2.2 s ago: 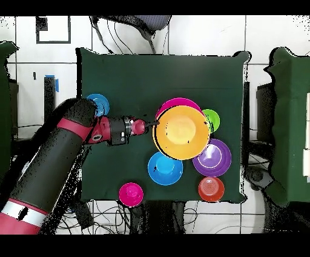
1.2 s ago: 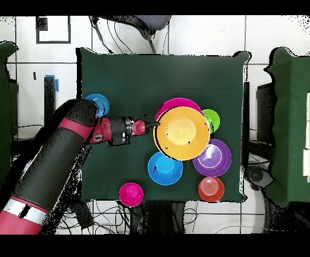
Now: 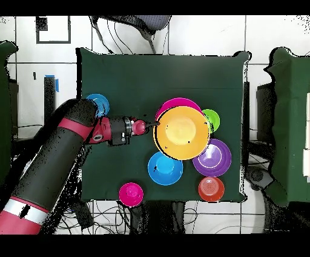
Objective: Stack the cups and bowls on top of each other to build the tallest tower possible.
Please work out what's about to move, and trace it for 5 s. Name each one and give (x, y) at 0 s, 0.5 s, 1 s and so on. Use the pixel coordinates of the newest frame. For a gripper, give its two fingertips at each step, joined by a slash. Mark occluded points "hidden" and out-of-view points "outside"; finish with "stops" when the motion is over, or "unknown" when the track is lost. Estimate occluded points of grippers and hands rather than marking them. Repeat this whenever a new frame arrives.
large yellow bowl: (182, 133) (182, 133) (182, 133) (183, 135) (185, 141) (185, 145) stops

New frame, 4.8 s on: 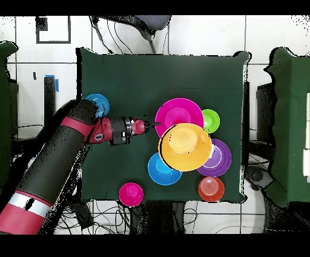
gripper: (156, 122)/(160, 123) (152, 119)/(156, 120) (149, 116)/(153, 116) (145, 112)/(149, 113) (142, 110)/(146, 111) (145, 109)/(150, 110) (148, 107)/(153, 109) (144, 108)/(148, 109) (141, 106)/(145, 108) (140, 103)/(145, 105) (139, 101)/(144, 103)

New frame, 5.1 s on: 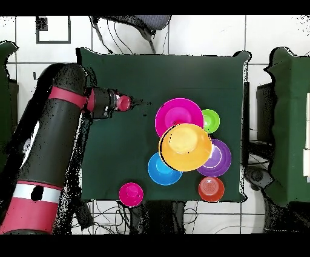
gripper: (139, 100)/(144, 102) (139, 100)/(144, 102) (143, 98)/(148, 99) (148, 96)/(153, 97) (150, 92)/(156, 92) (154, 90)/(161, 91) (167, 98)/(175, 100) (168, 111)/(178, 114) (158, 117)/(168, 121) (151, 117)/(161, 121) (149, 116)/(159, 120)

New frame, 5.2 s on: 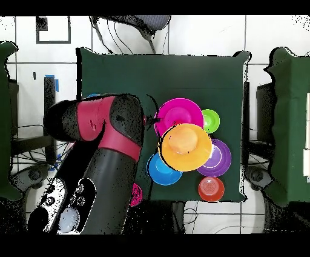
gripper: (149, 115)/(159, 118) (150, 114)/(159, 117) (150, 114)/(160, 117) (151, 116)/(161, 119) (153, 121)/(162, 123) (157, 125)/(166, 127) (159, 127)/(168, 129) (160, 127)/(169, 130) (160, 124)/(169, 127) (160, 123)/(169, 126) (164, 125)/(173, 128)

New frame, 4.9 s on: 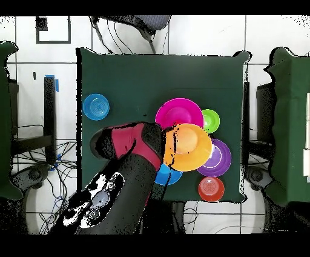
large yellow bowl: (185, 147) (185, 147) (194, 128) (187, 142) (187, 141) (185, 135) (184, 130) (184, 130) (186, 131) (189, 130) (191, 130)
gripper: (162, 124)/(171, 127) (166, 127)/(175, 129) (169, 129)/(169, 129) (164, 133)/(164, 133) (162, 135)/(162, 135) (159, 124)/(159, 124) (158, 120)/(158, 120) (160, 122)/(160, 122) (162, 124)/(162, 124) (164, 123)/(164, 123) (165, 122)/(165, 122)

